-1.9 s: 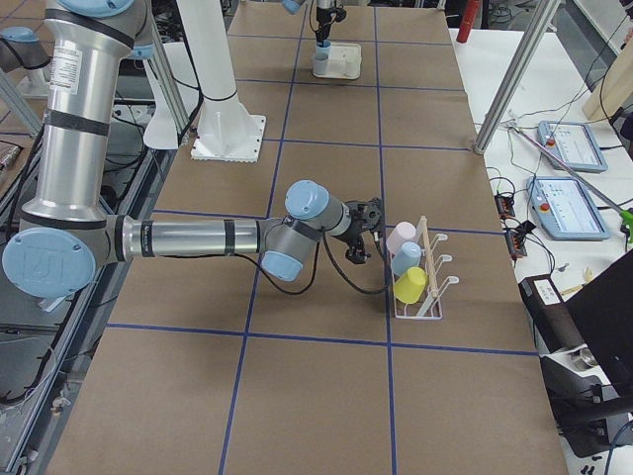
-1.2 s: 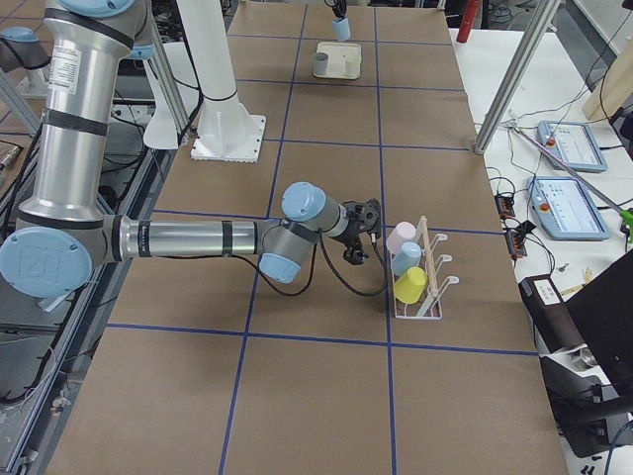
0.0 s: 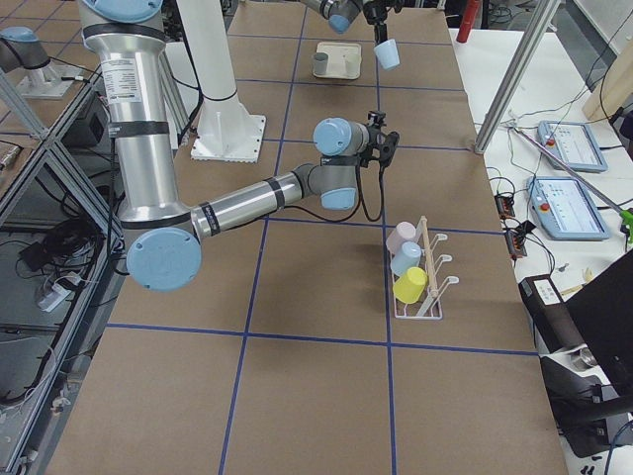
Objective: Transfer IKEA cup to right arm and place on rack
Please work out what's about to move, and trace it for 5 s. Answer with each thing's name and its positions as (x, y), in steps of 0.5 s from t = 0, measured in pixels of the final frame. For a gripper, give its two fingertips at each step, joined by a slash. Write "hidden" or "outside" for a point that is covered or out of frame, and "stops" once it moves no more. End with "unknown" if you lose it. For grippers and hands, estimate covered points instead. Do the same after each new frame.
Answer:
light blue cup: (387, 54) (377, 49) (368, 47) (360, 47) (353, 47) (347, 50) (345, 53) stops
robot's left gripper: (386, 57)/(386, 57) (377, 58)/(377, 57) (366, 52)/(366, 52) (357, 51)/(357, 50) (349, 55)/(349, 54) (344, 60)/(345, 59) (341, 62)/(341, 62) stops
robot's right gripper: (384, 125)/(374, 154) (379, 78)/(366, 105) (362, 50)/(348, 74) (357, 45)/(343, 68) (355, 49)/(342, 72) stops

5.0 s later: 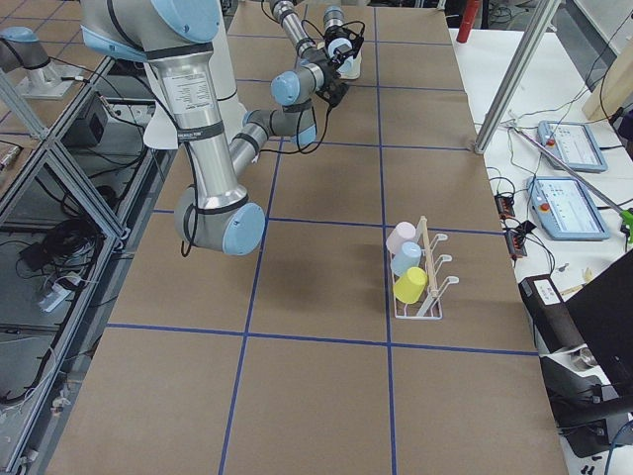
light blue cup: (340, 54) (344, 58) (347, 61) (353, 68) (387, 105) (420, 143) (445, 187) (451, 204) (454, 216) (458, 228) (453, 229)
robot's left gripper: (337, 64)/(338, 63) (338, 66)/(338, 65) (336, 71)/(342, 56) (343, 70)/(350, 47) (349, 68)/(357, 45) (351, 70)/(358, 48) (353, 74)/(359, 53) stops
robot's right gripper: (353, 52)/(340, 73) (353, 55)/(343, 70) (355, 54)/(346, 70) (362, 65)/(354, 82) (384, 98)/(379, 118) (429, 132)/(425, 152) (457, 176)/(455, 196) (465, 204)/(463, 224) (466, 213)/(464, 232) (468, 217)/(466, 236) (465, 218)/(463, 237)

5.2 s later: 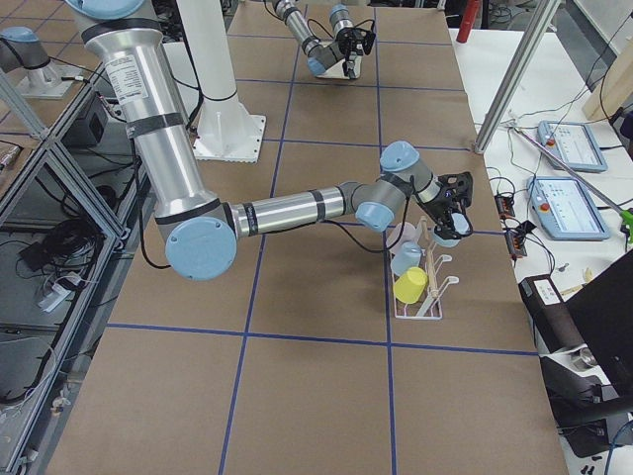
light blue cup: (451, 230) (444, 233) (441, 240) (439, 247) stops
robot's left gripper: (354, 77)/(360, 55) (354, 77)/(360, 55) (357, 74)/(362, 52) (382, 71)/(376, 60) (407, 41)/(396, 43) (399, 34)/(392, 41) (390, 35)/(385, 45) (361, 36)/(355, 44) (335, 43)/(328, 50) (325, 50)/(319, 57) (322, 56)/(319, 59)
robot's right gripper: (460, 218)/(458, 237) (452, 220)/(451, 239) (448, 217)/(447, 243) (442, 199)/(441, 226) (412, 182)/(410, 211) (400, 178)/(397, 206) (397, 179)/(394, 207) (397, 183)/(394, 210) (397, 185)/(393, 212) stops

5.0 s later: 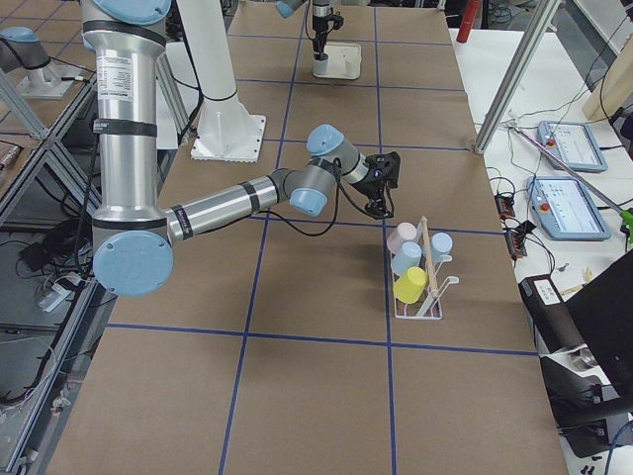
grey cup: (320, 64) (320, 62) (336, 59) (352, 57) (363, 53) (359, 44) (355, 37) (351, 37) (347, 37) (344, 38) (342, 35)
robot's left gripper: (322, 55)/(318, 59) (323, 54)/(323, 54) (343, 43)/(343, 43) (358, 53)/(358, 53) (363, 56)/(363, 56) (360, 48)/(360, 47) (352, 44)/(353, 43) (347, 45)/(347, 44) (341, 44)/(342, 43) (339, 45)/(339, 44) (337, 41)/(337, 41)
robot's right gripper: (395, 189)/(392, 216) (393, 181)/(389, 209) (381, 143)/(374, 171) (368, 104)/(358, 131) (360, 60)/(346, 86) (352, 38)/(338, 64) (348, 33)/(334, 57) stops

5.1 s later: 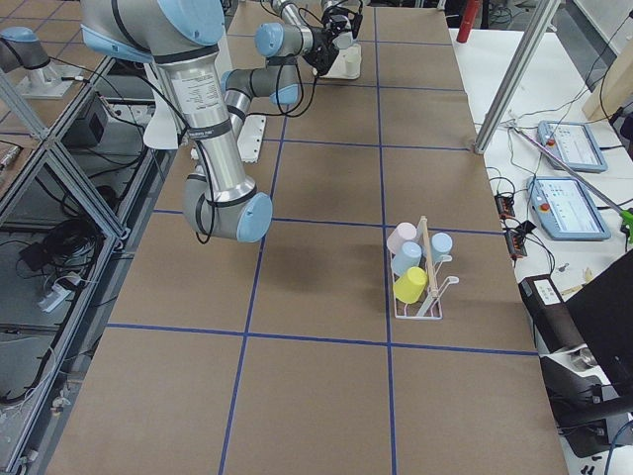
grey cup: (341, 35) (340, 34) (340, 34) (353, 53) (373, 83) (405, 124) (458, 188) (463, 221) (463, 246) (460, 254) (458, 261)
robot's left gripper: (337, 41)/(337, 40) (335, 41)/(336, 40) (335, 42)/(336, 39) (332, 53)/(339, 28) (340, 64)/(344, 40) (343, 67)/(347, 44) (346, 69)/(349, 46) (347, 70)/(351, 48) (346, 72)/(350, 50) stops
robot's right gripper: (350, 30)/(336, 54) (350, 30)/(336, 54) (349, 34)/(339, 51) (350, 34)/(341, 51) (368, 63)/(359, 82) (416, 115)/(409, 135) (475, 177)/(466, 196) (485, 215)/(479, 233) (477, 234)/(472, 251) (473, 242)/(468, 260) (473, 249)/(467, 266)

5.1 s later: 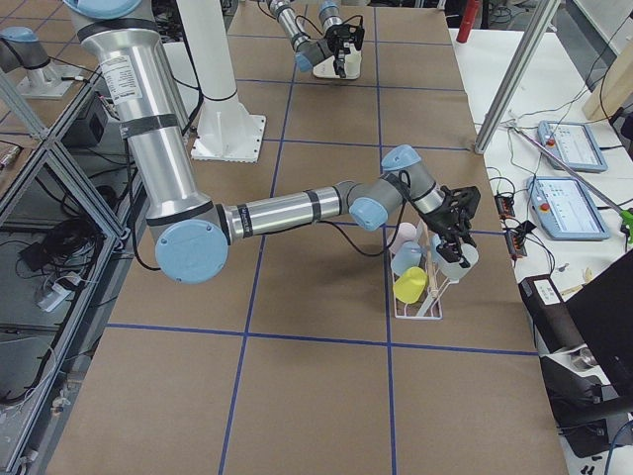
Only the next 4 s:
grey cup: (458, 262) (457, 260) (456, 258) (455, 257) (453, 257) (450, 258) (448, 259) stops
robot's right gripper: (473, 249)/(467, 266) (471, 246)/(466, 263) (470, 244)/(465, 261) (468, 243)/(463, 260) (466, 244)/(460, 260) (462, 244)/(458, 260) (460, 246)/(455, 263) (458, 243)/(453, 259) (458, 239)/(454, 255)

